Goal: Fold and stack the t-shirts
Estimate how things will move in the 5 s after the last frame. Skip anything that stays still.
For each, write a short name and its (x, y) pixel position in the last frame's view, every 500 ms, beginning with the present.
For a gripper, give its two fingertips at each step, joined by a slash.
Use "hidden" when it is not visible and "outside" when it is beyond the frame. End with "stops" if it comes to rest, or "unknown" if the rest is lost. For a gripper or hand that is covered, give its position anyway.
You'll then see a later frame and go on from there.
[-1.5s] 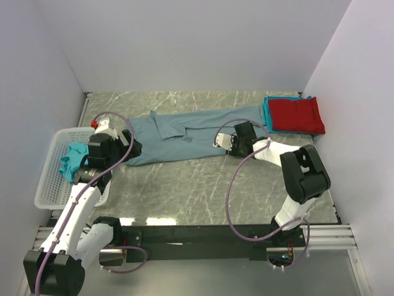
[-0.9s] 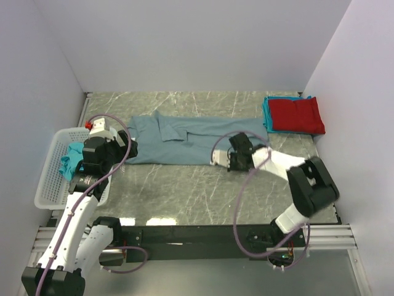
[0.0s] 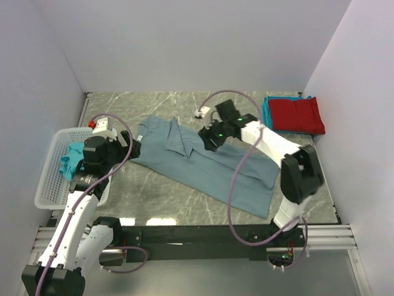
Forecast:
robot's left gripper: (121, 148)/(140, 143) (113, 147)/(133, 141) (105, 145)/(125, 139) (106, 146)/(125, 139) (106, 146)/(126, 139) (108, 146)/(127, 139) (112, 146)/(131, 140) (113, 147)/(132, 141) (113, 146)/(132, 141) (114, 147)/(133, 141) (135, 164)/(146, 154)
robot's right gripper: (205, 149)/(211, 141) (168, 152)/(173, 142) (169, 153)/(174, 143) (172, 149)/(173, 148) (180, 144)/(180, 144) (203, 133)/(212, 129) (185, 150)/(190, 140) (184, 147)/(186, 143) (195, 136)/(195, 136) (201, 139)/(214, 132) (220, 130)/(230, 121)

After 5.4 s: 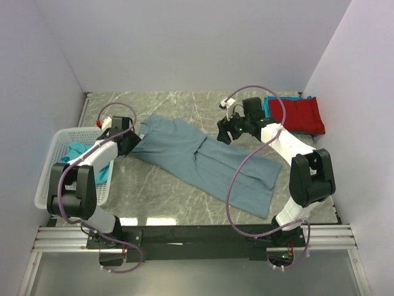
grey-blue t-shirt: (206, 163) (206, 163) (205, 163) (203, 163) (200, 163) (195, 162) (195, 162) (195, 162) (195, 161) (193, 162) (191, 164)
robot's left gripper: (130, 150)/(137, 141) (128, 149)/(134, 142) (128, 152)/(135, 145) (129, 152)/(129, 152) (122, 148)/(122, 148) (117, 134)/(120, 131) (127, 110)/(137, 104) (154, 118)/(160, 114) (156, 113)/(161, 109) (161, 108)/(166, 103) (170, 107)/(176, 101)
robot's right gripper: (218, 139)/(226, 130) (218, 141)/(226, 132) (212, 169)/(215, 156) (209, 190)/(209, 176) (207, 195)/(207, 182) (228, 132)/(236, 124) (230, 146)/(237, 141) (230, 151)/(238, 146) (230, 151)/(236, 149) (229, 161)/(229, 161) (219, 171)/(223, 170)

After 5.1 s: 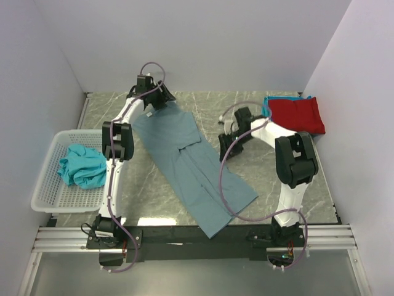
grey-blue t-shirt: (191, 165) (191, 165) (191, 165) (206, 167) (212, 168) stops
robot's left gripper: (167, 105)/(175, 99) (136, 73)/(152, 69) (139, 143)/(153, 140) (145, 150)/(157, 144) (166, 129)/(176, 125) (170, 120)/(173, 119) (166, 114)/(168, 112) (155, 109)/(162, 105) (141, 129)/(150, 127) (138, 140)/(148, 139) (138, 140)/(148, 139)
robot's right gripper: (220, 161)/(225, 160) (202, 133)/(208, 134) (196, 133)/(196, 133) (218, 133)/(218, 133) (229, 129)/(234, 130) (228, 110)/(239, 110) (228, 113)/(236, 116) (226, 116)/(231, 120) (227, 119)/(227, 120) (228, 119)/(228, 119) (230, 112)/(230, 112)

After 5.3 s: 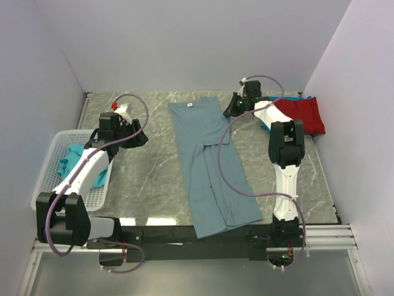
grey-blue t-shirt: (212, 168) (212, 168) (212, 168) (212, 168) (212, 168) (212, 168) (212, 168) (212, 167) (208, 162) (202, 155) (202, 155)
robot's left gripper: (138, 140)/(148, 139) (138, 140)/(148, 139) (139, 139)/(149, 139) (140, 139)/(150, 139) (141, 140)/(150, 139) (142, 139)/(155, 138) (162, 123)/(171, 119) (169, 113)/(174, 110) (166, 104)/(166, 104) (142, 104)/(150, 98) (174, 127)/(186, 138)
robot's right gripper: (223, 114)/(223, 114) (187, 123)/(189, 122) (221, 112)/(223, 111) (225, 120)/(225, 120) (215, 128)/(216, 128) (214, 123)/(215, 122) (220, 131)/(229, 119) (229, 139)/(237, 129) (232, 137)/(239, 129) (233, 145)/(240, 133) (237, 179)/(235, 161)

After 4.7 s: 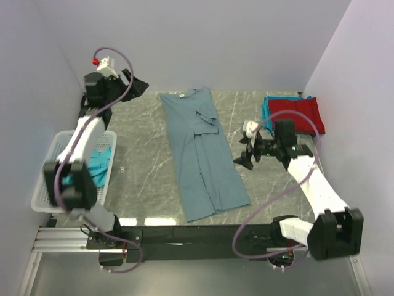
grey-blue t-shirt: (202, 155) (202, 155) (202, 155) (202, 156) (201, 156) (201, 154) (199, 147) (198, 138) (198, 132) stops
robot's left gripper: (135, 90)/(148, 86) (190, 180)/(193, 199) (192, 207)/(191, 225) (193, 216)/(192, 224) (194, 217)/(193, 223) (190, 198)/(190, 198) (186, 190)/(186, 190) (174, 147)/(174, 147) (175, 135)/(175, 135) (174, 127)/(176, 129) (151, 104)/(167, 115)
robot's right gripper: (233, 160)/(239, 142) (240, 206)/(233, 189) (241, 208)/(234, 192) (239, 206)/(232, 192) (235, 198)/(235, 198) (234, 201)/(234, 201) (230, 186)/(230, 186) (218, 142)/(218, 142) (213, 126)/(213, 126) (214, 124)/(214, 123) (222, 115)/(232, 105)

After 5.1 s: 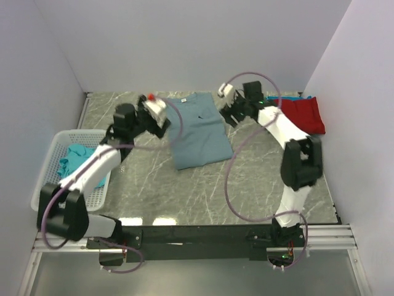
grey-blue t-shirt: (198, 131) (198, 131) (198, 131) (197, 134) (205, 158) (204, 153) (203, 143) (201, 137) stops
robot's left gripper: (157, 109)/(172, 124) (181, 159)/(184, 177) (178, 157)/(181, 168) (179, 166)/(179, 166) (190, 201)/(190, 201) (182, 155)/(182, 155) (177, 130)/(177, 130) (175, 122)/(175, 122) (156, 105)/(173, 111) (175, 123)/(183, 123) (179, 147)/(184, 146)
robot's right gripper: (225, 122)/(233, 110) (226, 163)/(224, 148) (225, 162)/(222, 148) (223, 158)/(223, 158) (240, 194)/(240, 194) (230, 146)/(230, 146) (221, 120)/(221, 120) (218, 113)/(218, 113) (219, 113)/(230, 104) (219, 127)/(232, 128) (210, 133)/(221, 136)

